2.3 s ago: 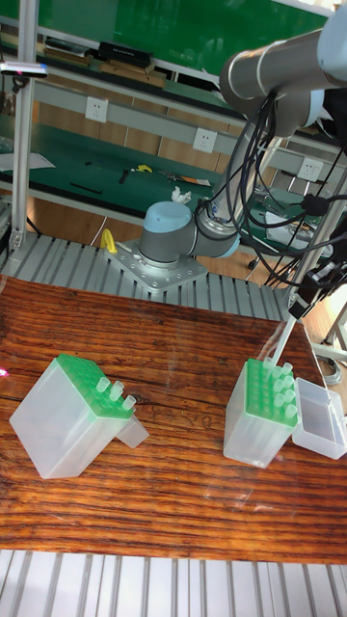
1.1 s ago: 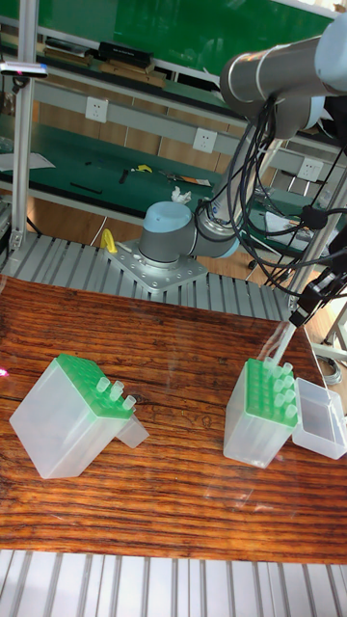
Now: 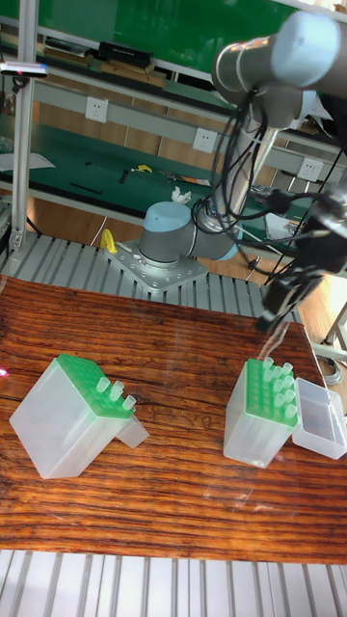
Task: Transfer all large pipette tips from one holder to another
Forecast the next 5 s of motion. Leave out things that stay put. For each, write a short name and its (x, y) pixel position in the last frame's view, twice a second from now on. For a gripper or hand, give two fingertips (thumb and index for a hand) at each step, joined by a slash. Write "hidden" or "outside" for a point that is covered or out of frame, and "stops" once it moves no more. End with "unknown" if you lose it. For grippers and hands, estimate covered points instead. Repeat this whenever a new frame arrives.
translucent large pipette tip: (107, 427) (107, 427) (107, 427) (107, 427) (107, 427) (107, 427) (107, 427) (107, 427) (107, 427) (97, 431) (84, 435)
clear tip holder with green rack: (73, 418) (73, 418) (73, 418) (73, 418) (73, 418) (73, 418) (73, 418) (73, 418) (73, 418) (69, 420) (64, 422)
black two-finger gripper: (260, 329)/(271, 329) (218, 357)/(230, 355) (184, 380)/(197, 378) (178, 385)/(192, 381) (171, 380)/(185, 377) (163, 377)/(177, 376) (151, 385)/(166, 383) (149, 391)/(165, 388) (191, 390)/(205, 386) (205, 386)/(218, 383) (212, 382)/(225, 379)
human hand: outside outside outside outside outside outside outside outside (128, 454)/(120, 406) (158, 489)/(140, 436) (196, 532)/(164, 474)

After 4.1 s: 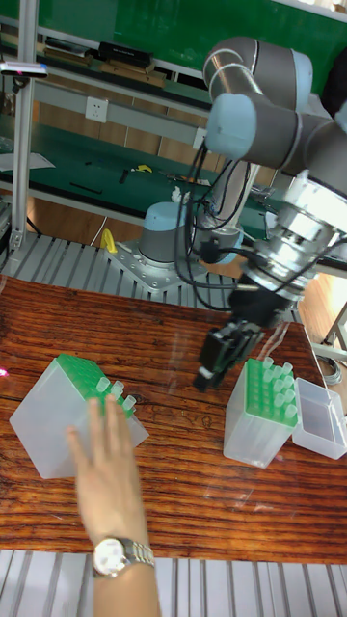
translucent large pipette tip: (107, 427) (94, 431) (82, 436) (74, 438) stops
clear tip holder with green rack: (73, 418) (68, 420) (63, 423) (60, 424) stops
black two-finger gripper: (199, 389)/(213, 386) (206, 385)/(219, 382) (214, 381)/(226, 379) (208, 378)/(220, 375) (182, 376)/(196, 371) (156, 375)/(172, 367) (134, 377)/(151, 368) (116, 384)/(134, 377) (98, 392)/(118, 385) (86, 402)/(107, 395) (83, 415)/(104, 407)
human hand: (128, 454)/(120, 406) (166, 497)/(144, 444) (203, 540)/(169, 482) (226, 566)/(184, 505) outside outside outside outside outside outside outside

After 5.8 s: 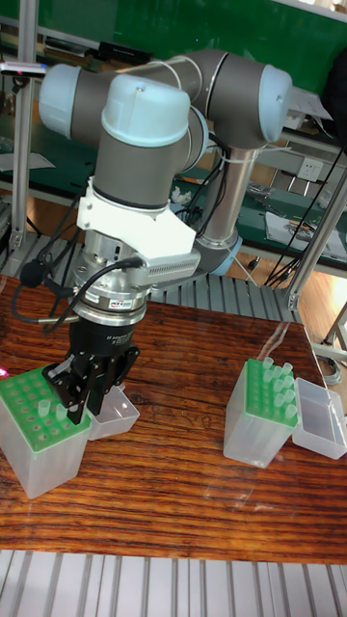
translucent large pipette tip: (74, 438) (74, 438) (74, 438) (74, 438) (74, 438) (74, 438) (75, 437) (75, 436) (76, 430) (80, 424) (88, 421)
clear tip holder with green rack: (60, 424) (60, 424) (60, 424) (60, 424) (60, 424) (60, 424) (60, 424) (60, 423) (60, 421) (63, 421) (70, 422)
black two-finger gripper: (74, 422)/(94, 413) (73, 423)/(93, 413) (73, 424)/(93, 415) (73, 427)/(92, 417) (74, 425)/(91, 417) (74, 423)/(90, 416) (75, 422)/(89, 415) (75, 420)/(88, 415) (77, 413)/(89, 408) (81, 406)/(94, 402) (91, 402)/(104, 397)

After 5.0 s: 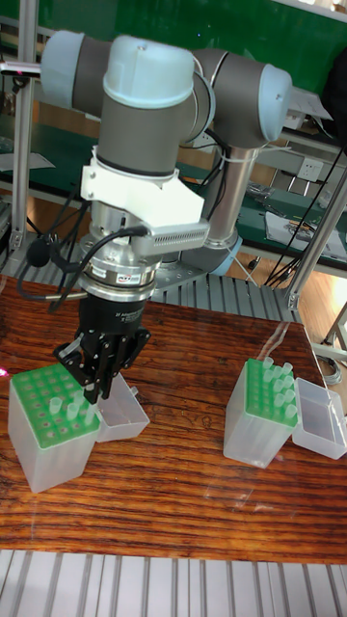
translucent large pipette tip: (88, 421) (90, 409) (92, 396) (95, 390) (97, 386) (98, 384) (98, 386) (97, 390) (96, 394) (98, 390) (102, 380)
clear tip holder with green rack: (70, 422) (69, 420) (67, 417) (66, 416) (66, 414) (66, 414) (67, 416) (69, 419) (71, 423) stops
black two-finger gripper: (91, 402)/(104, 397) (93, 388)/(106, 384) (95, 375)/(107, 371) (97, 369)/(110, 365) (99, 365)/(112, 361) (100, 363)/(112, 359) (100, 364)/(112, 360) (99, 367)/(112, 364) (99, 371)/(111, 367) (101, 365)/(114, 362) (105, 354)/(118, 351)

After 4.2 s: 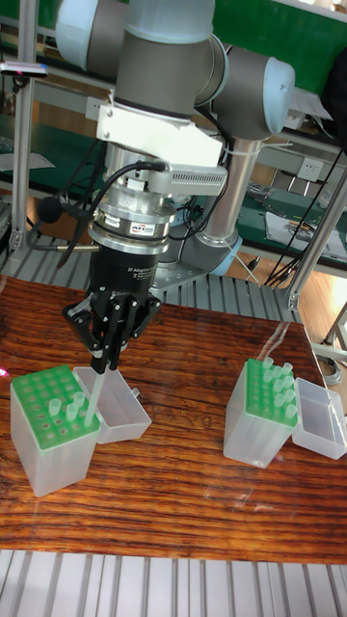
translucent large pipette tip: (95, 395) (99, 386) (104, 377) (108, 366) (114, 357) (134, 357) (153, 358) (180, 358) (236, 358) (266, 360) (277, 363)
black two-finger gripper: (99, 372)/(111, 369) (103, 361)/(116, 357) (107, 349)/(120, 346) (111, 337)/(125, 334) (118, 327)/(131, 324) (138, 327)/(151, 324) (159, 327)/(171, 324) (187, 327)/(198, 325) (245, 331)/(256, 329) (277, 334)/(288, 332) (289, 334)/(299, 332)

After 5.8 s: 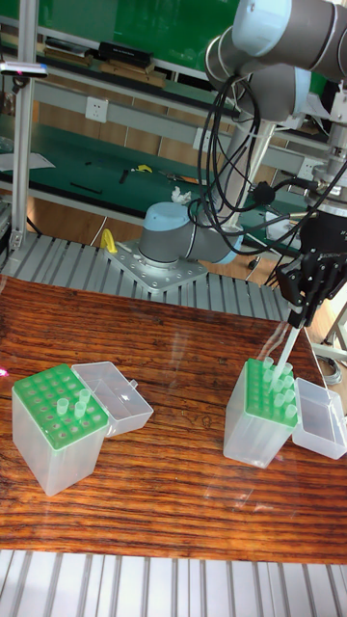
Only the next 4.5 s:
translucent large pipette tip: (284, 356) (283, 357) (281, 357) (281, 359) (282, 361) (274, 379) (265, 398) (259, 413) stops
black two-finger gripper: (294, 326)/(305, 325) (292, 328)/(303, 327) (290, 330)/(300, 328) (289, 331)/(299, 330) (290, 333)/(300, 332) (277, 336)/(289, 334) (264, 339)/(278, 336) (254, 342)/(268, 338) (208, 356)/(223, 353) (162, 371)/(178, 368)

